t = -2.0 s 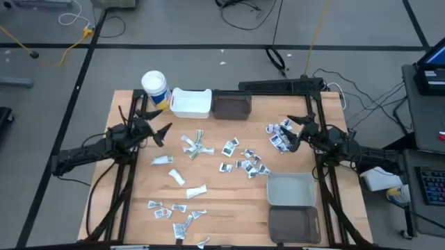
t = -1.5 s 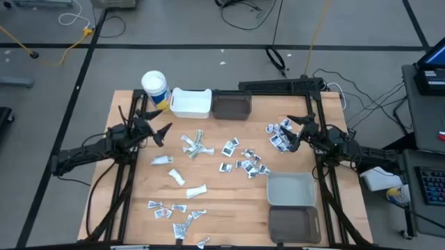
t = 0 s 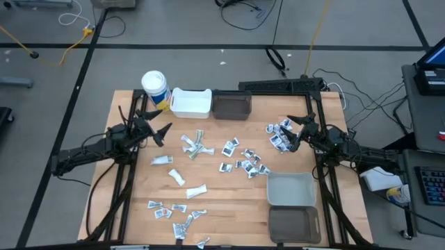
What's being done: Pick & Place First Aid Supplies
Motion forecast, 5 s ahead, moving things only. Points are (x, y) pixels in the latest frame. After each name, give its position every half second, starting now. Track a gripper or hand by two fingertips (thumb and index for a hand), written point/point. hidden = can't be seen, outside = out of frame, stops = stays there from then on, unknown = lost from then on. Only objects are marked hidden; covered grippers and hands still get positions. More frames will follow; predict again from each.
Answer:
robot's left gripper: (164, 110)/(173, 123) (164, 110)/(173, 123) (164, 110)/(173, 123) (159, 107)/(168, 120) (149, 100)/(159, 113) (156, 109)/(163, 124) (158, 128)/(162, 142) (160, 147)/(167, 159) (170, 155)/(171, 170) (175, 152)/(165, 169) (172, 156)/(159, 170)

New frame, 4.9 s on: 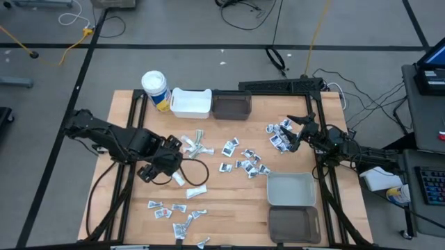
robot's left gripper: (172, 155)/(160, 170) (174, 158)/(161, 173) (177, 164)/(165, 177) (180, 168)/(168, 181) (182, 172)/(170, 184) (180, 176)/(170, 186) (177, 179)/(173, 183) (176, 181)/(175, 181) (174, 178)/(174, 178) (176, 164)/(176, 164) (177, 155)/(177, 155)

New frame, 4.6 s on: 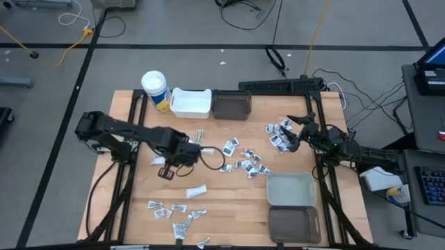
human hand: outside outside outside outside (149, 249)/(140, 247) (154, 249)/(145, 244) (165, 249)/(156, 240) (164, 249)/(155, 241) (160, 249)/(151, 244) outside outside
robot's left gripper: (176, 161)/(176, 161) (178, 151)/(178, 151) (180, 129)/(180, 129) (186, 111)/(186, 111) (188, 97)/(188, 97) (191, 96)/(191, 96) (194, 101)/(194, 101) (194, 101)/(196, 104) (190, 96)/(198, 104) (189, 93)/(197, 103) (194, 110)/(202, 120)

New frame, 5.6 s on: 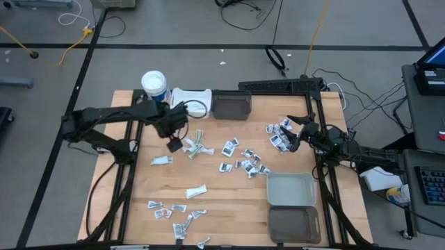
white gauze packet: (161, 160) (161, 160) (161, 160) (161, 160) (161, 160) (161, 160) (162, 157) (164, 154) (165, 152) hidden hidden
robot's left gripper: (168, 134)/(175, 145) (152, 145)/(161, 155) (150, 148)/(159, 158) (151, 160)/(157, 167) (153, 162)/(158, 167) (154, 165)/(156, 167) (157, 165)/(159, 166) (158, 163)/(159, 164) (160, 161)/(161, 162) (167, 149)/(167, 149) (177, 127)/(177, 127)

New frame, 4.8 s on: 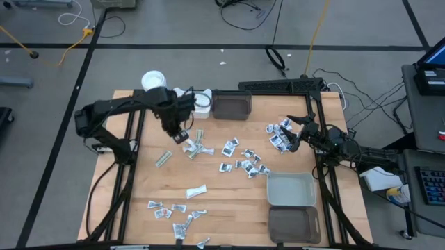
human hand: outside outside (134, 249)/(127, 243) (134, 248)/(134, 240) (144, 248)/(145, 240) (151, 249)/(150, 242) (155, 249)/(151, 243) (157, 249)/(152, 244) (155, 249)/(150, 244) (157, 249)/(150, 244) outside
robot's left gripper: (174, 137)/(174, 137) (181, 113)/(181, 113) (185, 97)/(185, 97) (185, 94)/(185, 94) (190, 101)/(190, 101) (193, 108)/(193, 108) (192, 109)/(193, 110) (188, 104)/(194, 111) (189, 98)/(196, 106) (191, 98)/(198, 106) (192, 111)/(199, 119)

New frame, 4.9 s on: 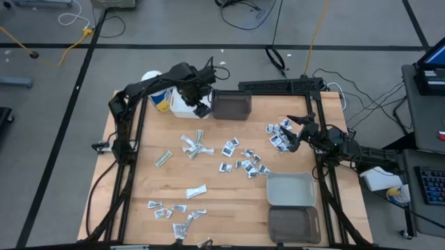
green-printed white packet: (163, 159) (163, 159) (163, 159) (163, 159) (163, 159) (163, 159) (164, 158) (165, 157) (166, 156) (165, 152) (168, 143)
robot's left gripper: (192, 108)/(199, 116) (180, 124)/(187, 132) (162, 139)/(169, 146) (157, 146)/(165, 153) (159, 153)/(168, 160) (162, 156)/(170, 163) (164, 158)/(169, 163) (166, 161)/(168, 163) (166, 158)/(166, 159) (164, 150)/(165, 151) (167, 144)/(168, 145)

